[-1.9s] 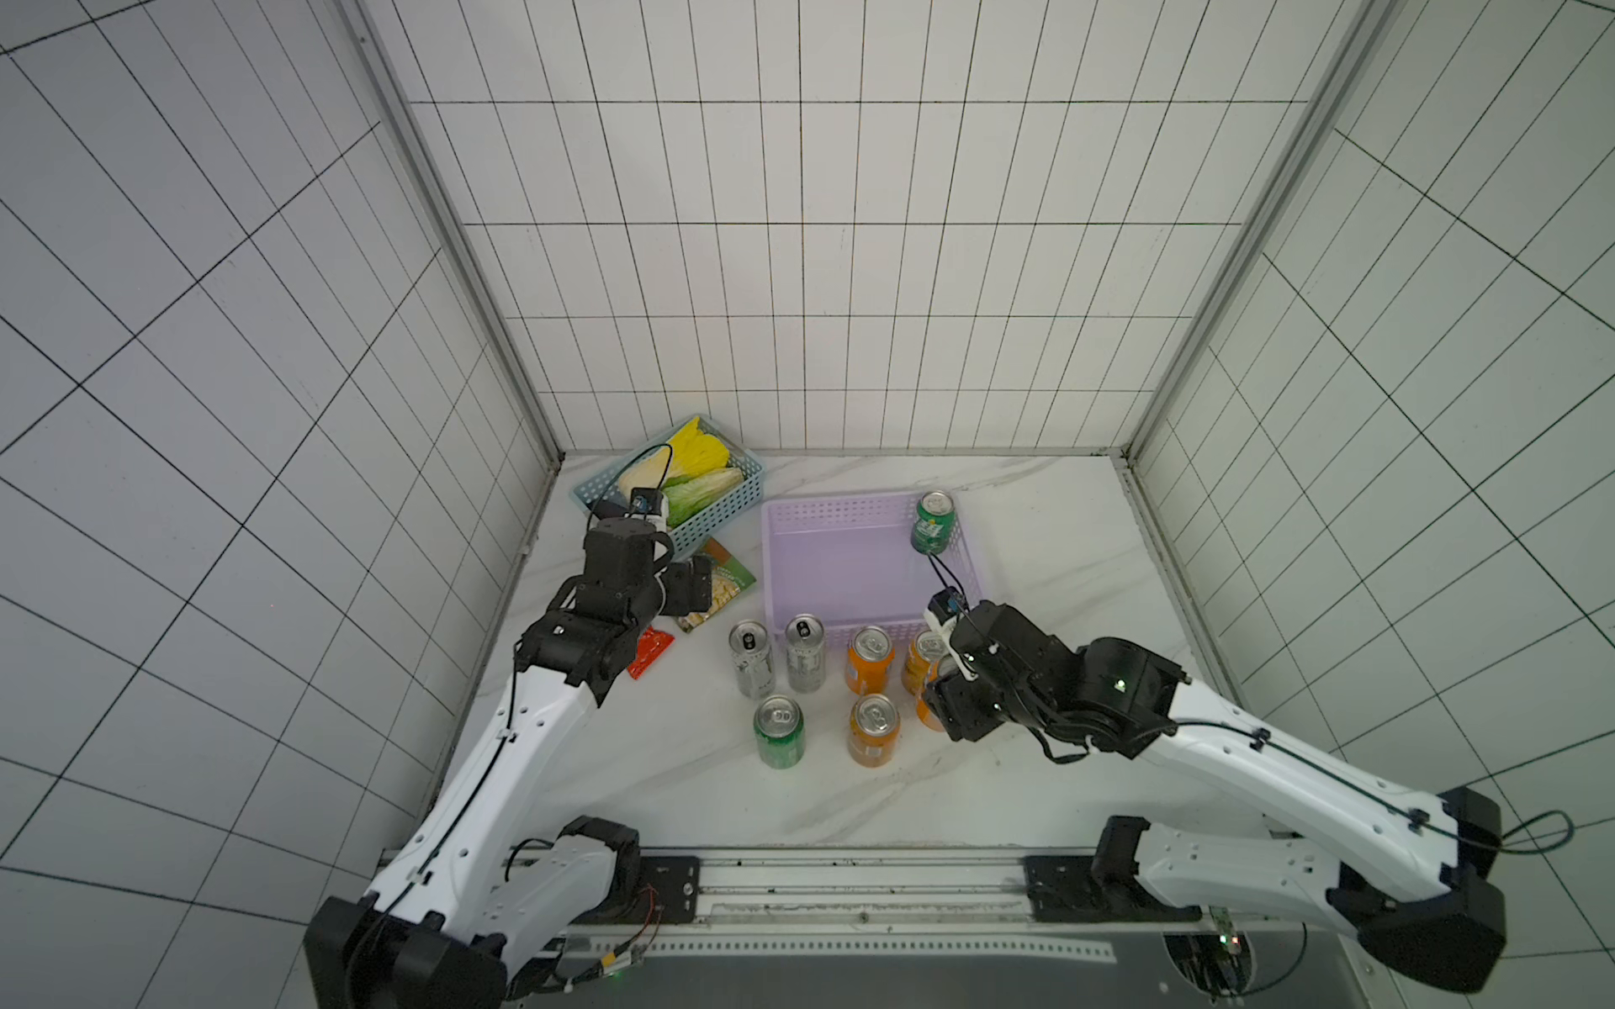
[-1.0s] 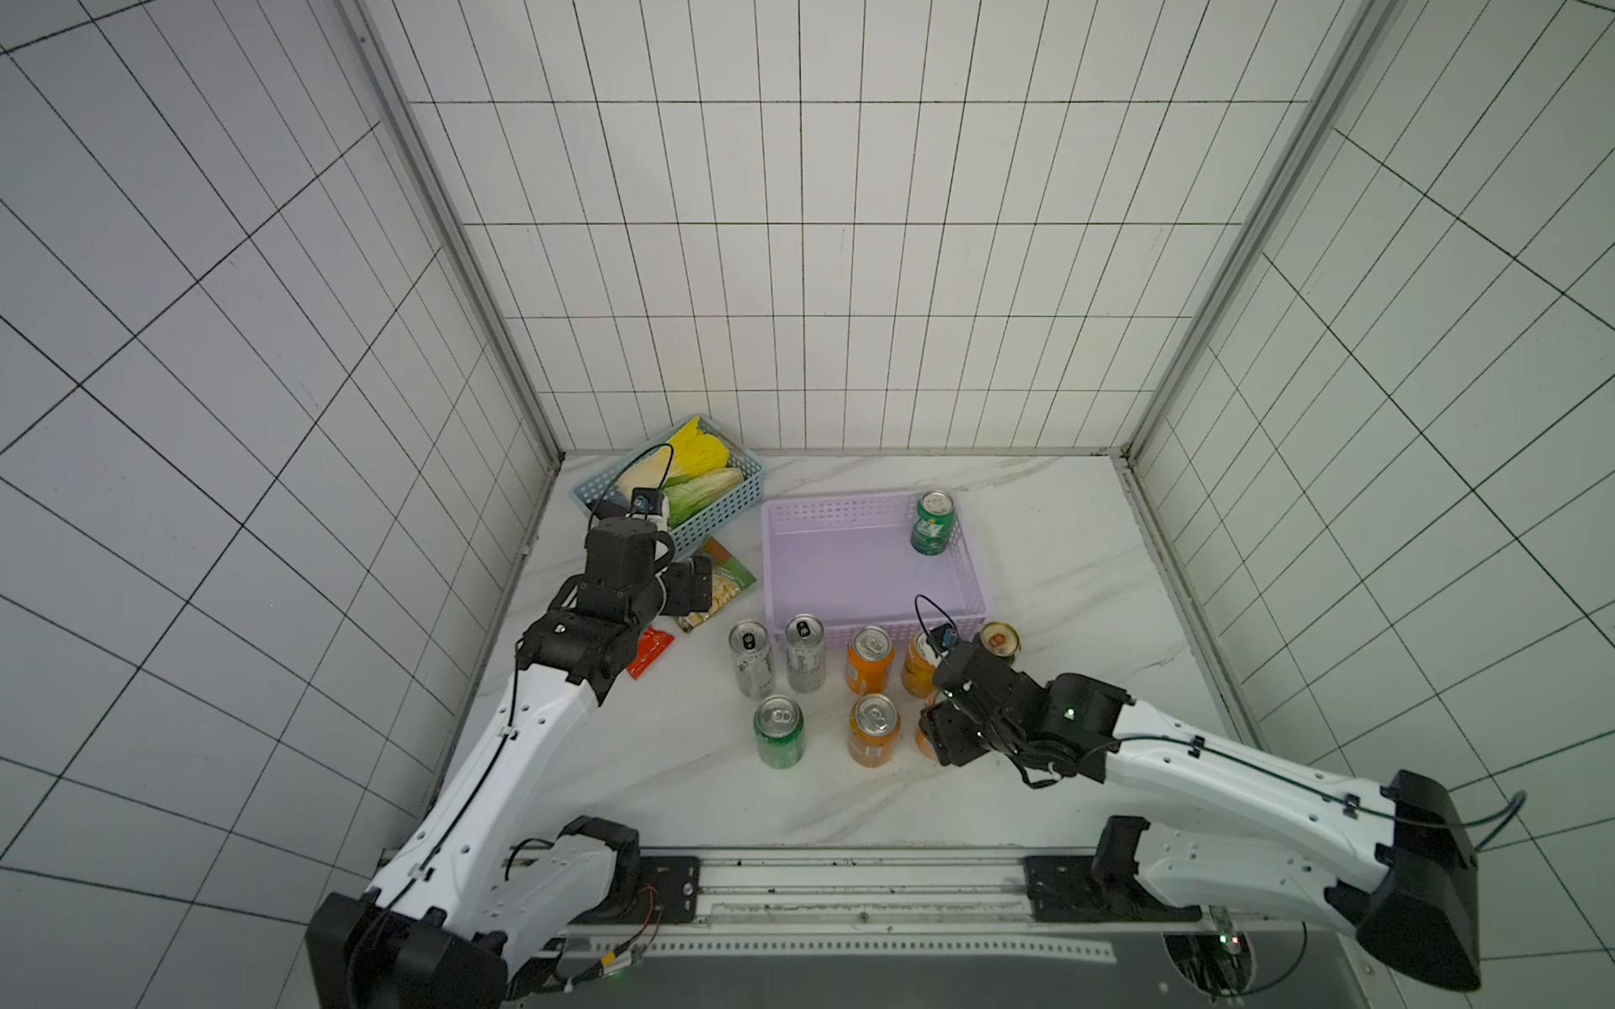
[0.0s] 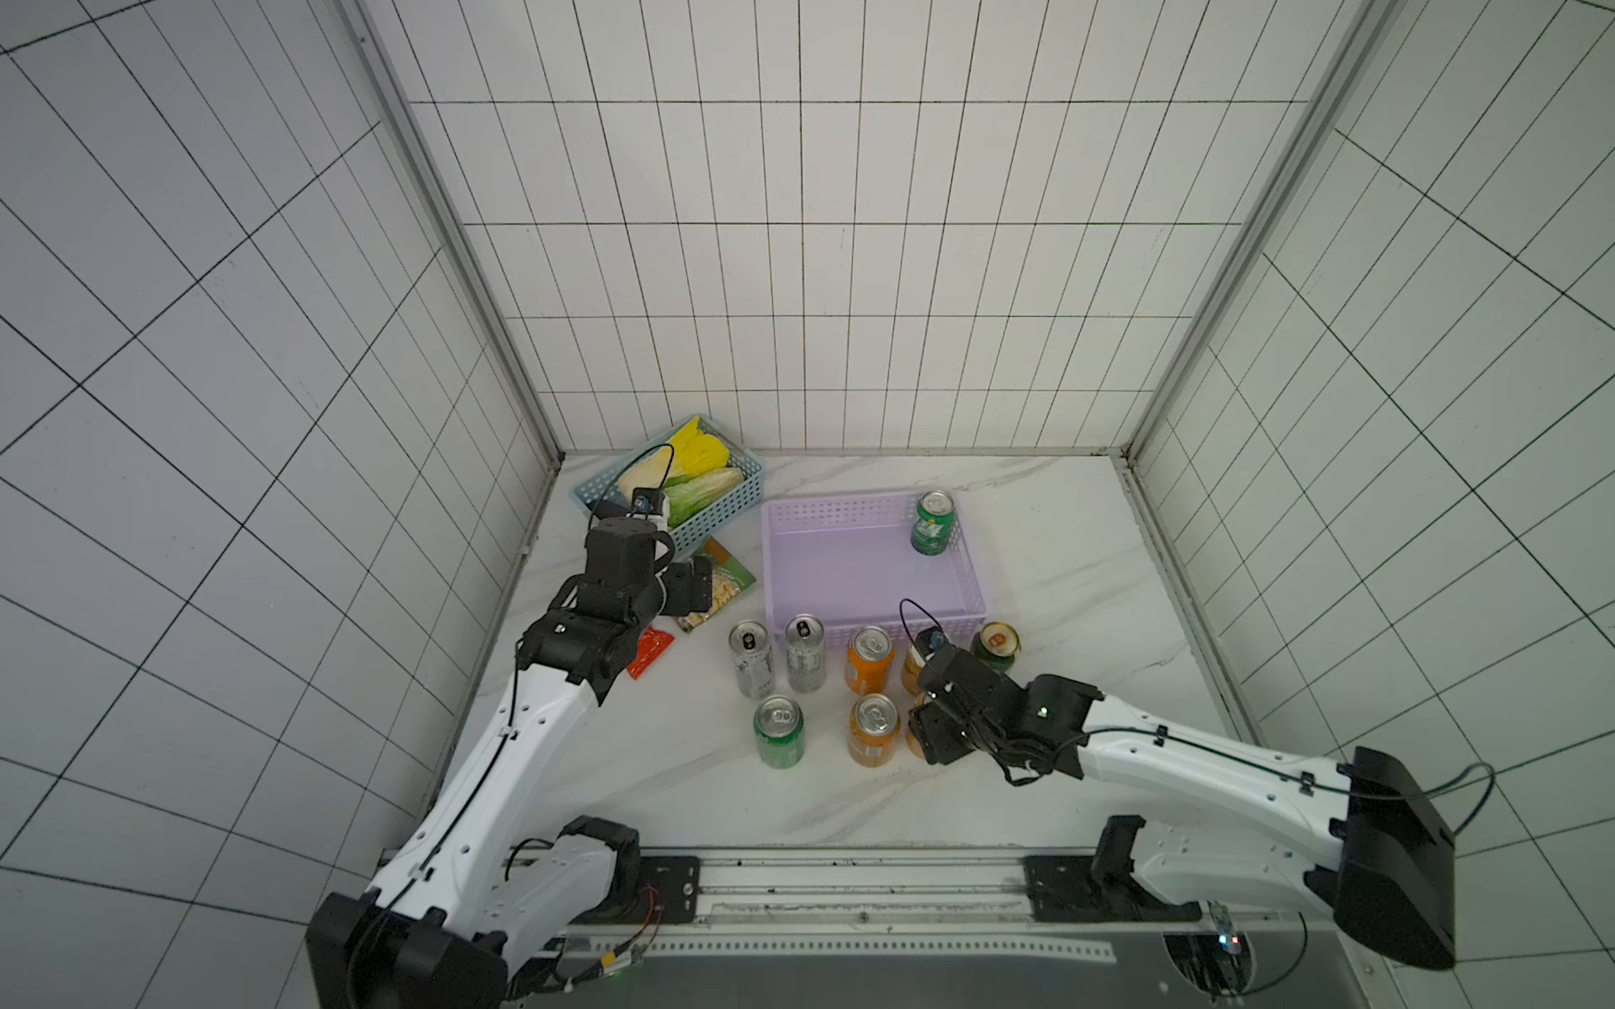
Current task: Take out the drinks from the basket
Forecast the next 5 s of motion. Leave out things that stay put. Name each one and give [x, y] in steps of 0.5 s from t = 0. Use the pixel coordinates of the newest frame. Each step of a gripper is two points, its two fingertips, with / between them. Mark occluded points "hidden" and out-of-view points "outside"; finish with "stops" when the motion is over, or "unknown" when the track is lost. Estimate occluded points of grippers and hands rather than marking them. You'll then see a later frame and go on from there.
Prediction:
robot's right gripper: [913, 726]/[955, 706] [909, 725]/[961, 702] [901, 682]/[965, 657] [934, 601]/[998, 584] [939, 539]/[997, 532] [922, 500]/[976, 494] [916, 499]/[965, 493] [910, 503]/[955, 495] [908, 514]/[950, 506] [908, 517]/[945, 507] [898, 499]/[938, 485]

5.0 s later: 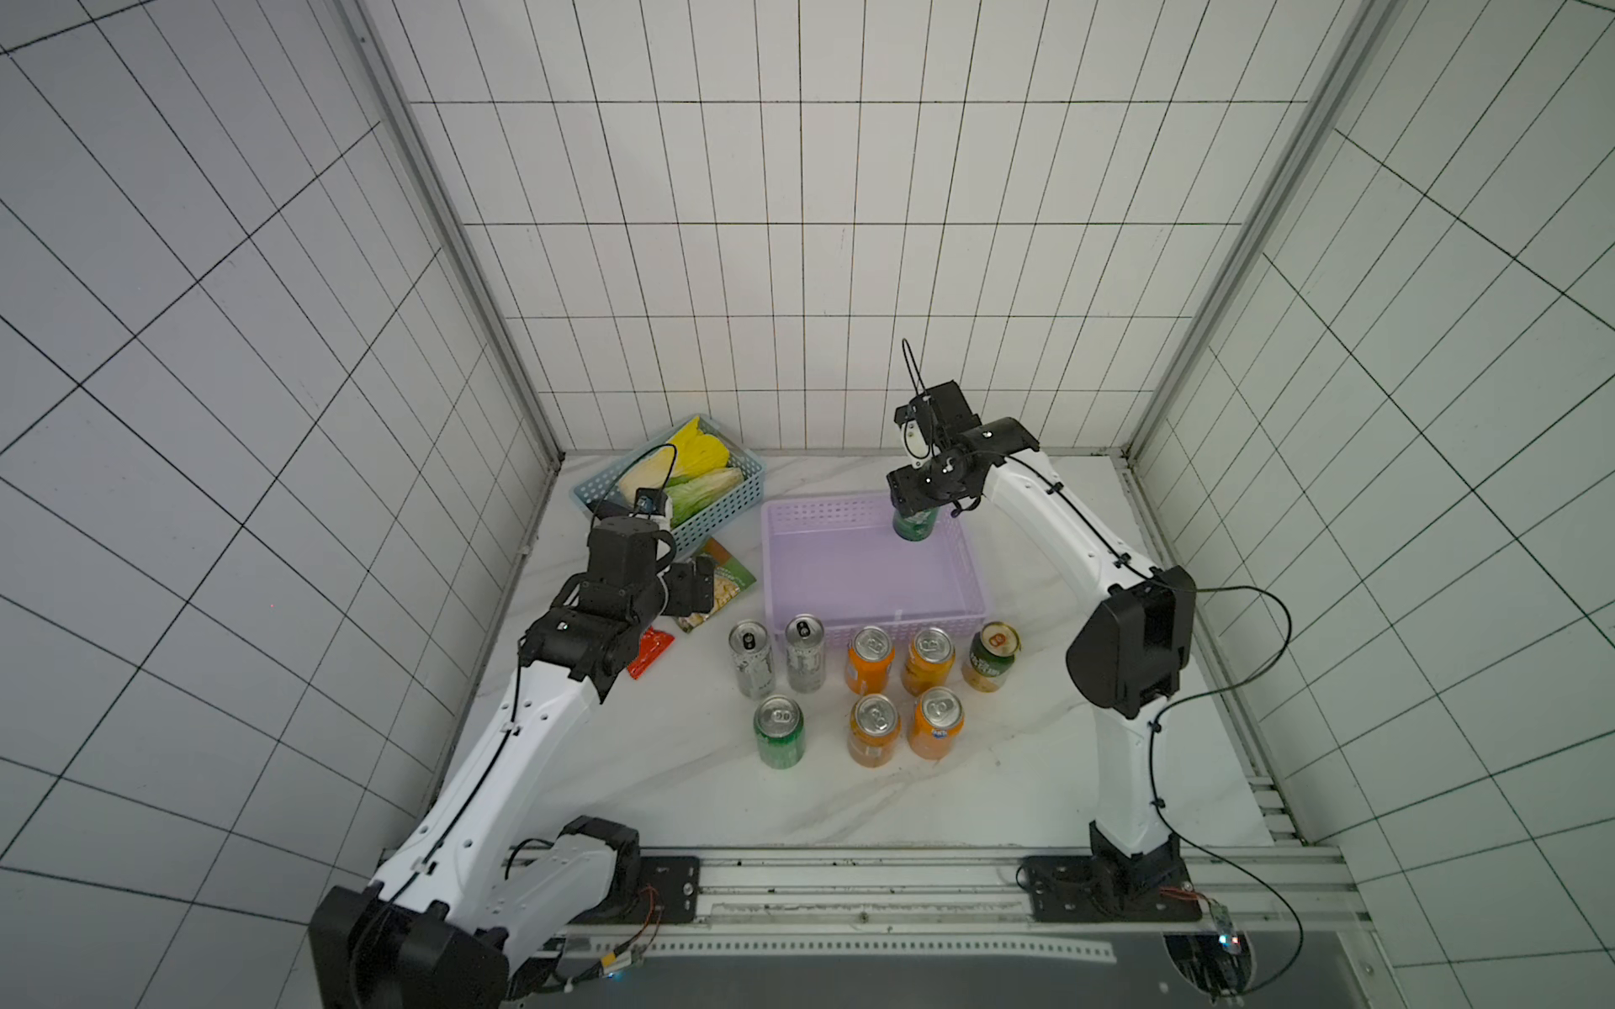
green soda can: [916, 510] [934, 540] [970, 596] [992, 644] [1006, 686] [1019, 727] stops
robot's right gripper: [898, 499]/[938, 485] [912, 531]/[954, 512] [942, 581]/[987, 559] [977, 636]/[1026, 617] [995, 686]/[1045, 672] [996, 713]/[1045, 706] [988, 712]/[1036, 707] [985, 713]/[1036, 709] [984, 710]/[1047, 705] [981, 669]/[1053, 659] [1018, 598]/[1091, 593]

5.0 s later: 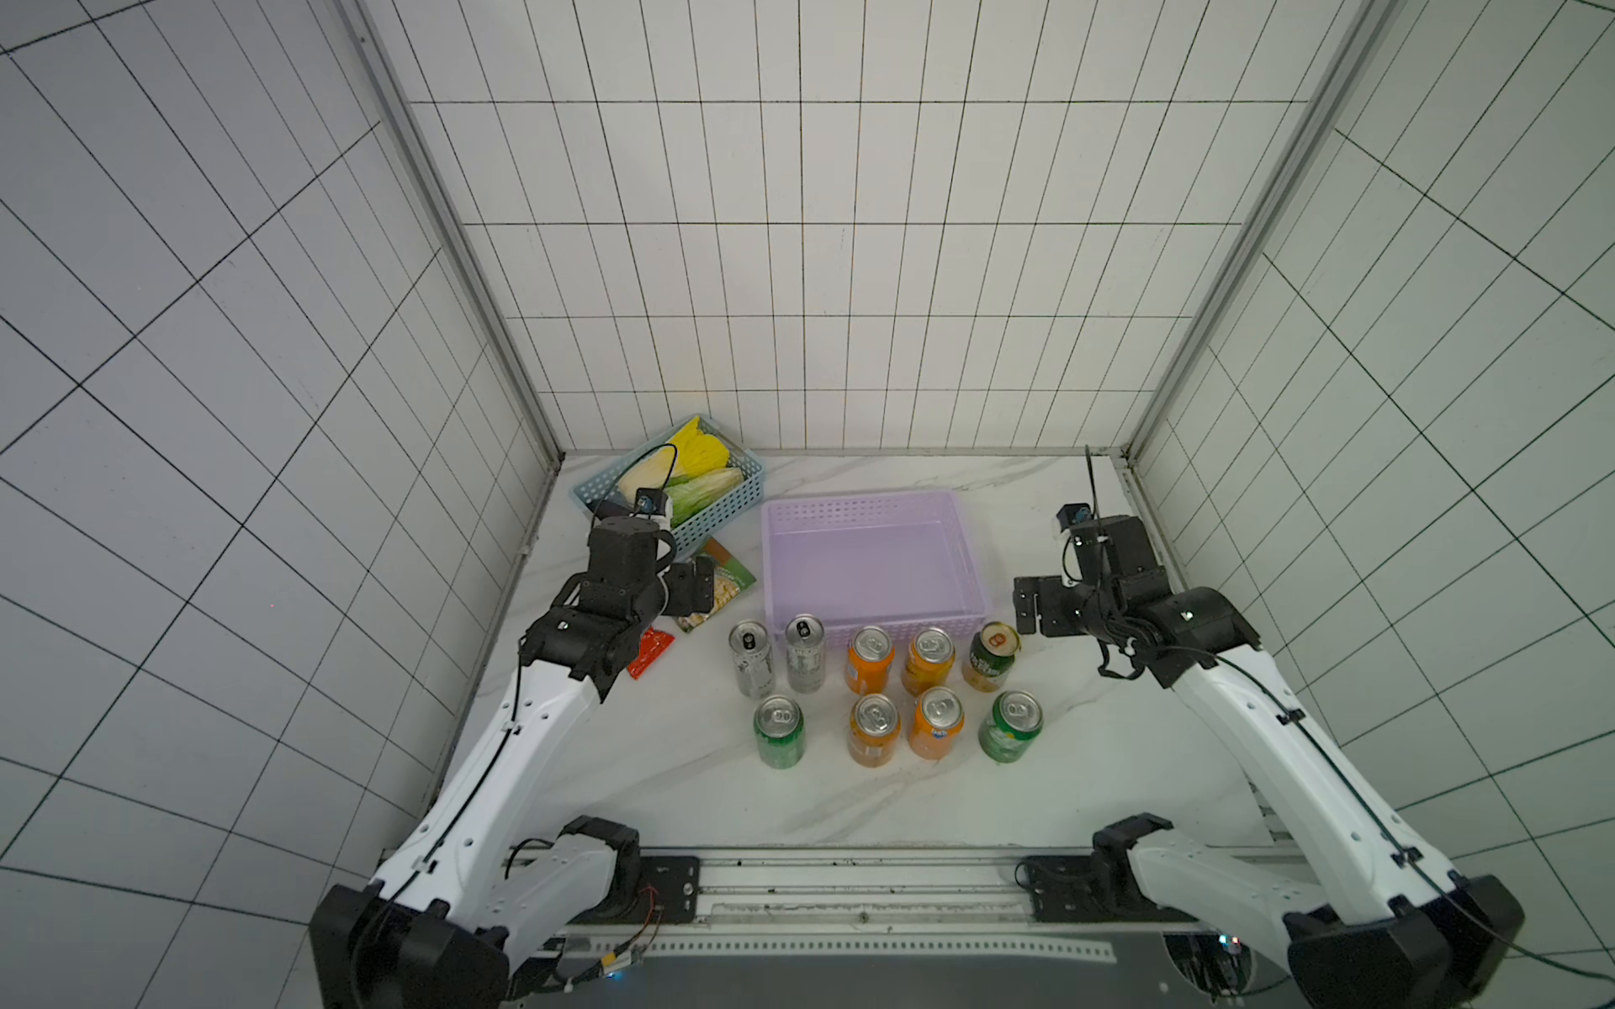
robot's left gripper: [639, 561]/[707, 565] [639, 561]/[707, 565] [640, 562]/[708, 566] [642, 563]/[709, 568] [643, 564]/[710, 569] [639, 564]/[706, 566] [596, 558]/[665, 540] [572, 592]/[636, 568] [595, 592]/[658, 579] [617, 586]/[677, 579] [603, 569]/[661, 557]
robot's right gripper: [1018, 598]/[1091, 593] [1107, 553]/[1178, 580] [1102, 586]/[1164, 616] [1086, 574]/[1145, 598] [1066, 576]/[1127, 590] stops

